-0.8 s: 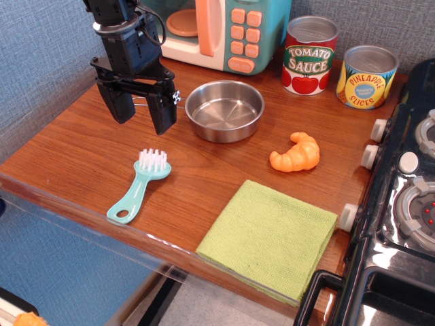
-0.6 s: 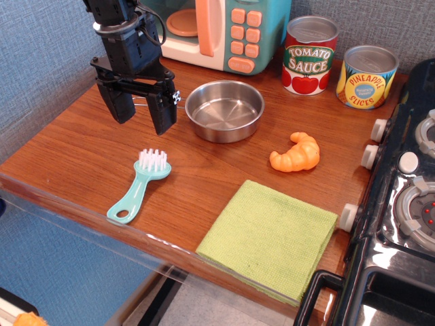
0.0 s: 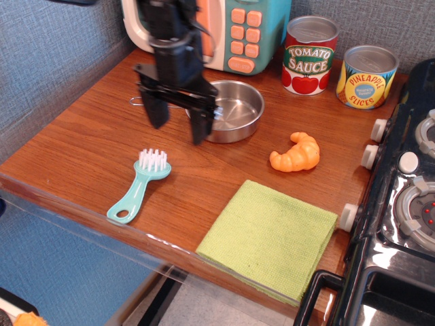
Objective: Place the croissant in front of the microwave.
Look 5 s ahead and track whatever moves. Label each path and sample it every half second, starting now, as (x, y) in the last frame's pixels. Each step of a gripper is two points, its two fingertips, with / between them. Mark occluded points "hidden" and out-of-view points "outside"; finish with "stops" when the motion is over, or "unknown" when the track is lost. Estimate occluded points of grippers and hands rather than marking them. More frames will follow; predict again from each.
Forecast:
orange toy croissant: (297, 154) (297, 154) (297, 154) (291, 154) (286, 151) (275, 152) (244, 118) (186, 61) (149, 65) (133, 83) (134, 91)
black robot gripper: (160, 126)/(199, 141) (241, 125)/(279, 146) (267, 130)/(305, 153) (271, 146)/(310, 166) (270, 150)/(304, 168) (261, 151)/(292, 168) (231, 117)/(261, 132) (175, 60)/(205, 74) (137, 67)/(166, 79) (121, 83)/(151, 93) (117, 76)/(150, 87)

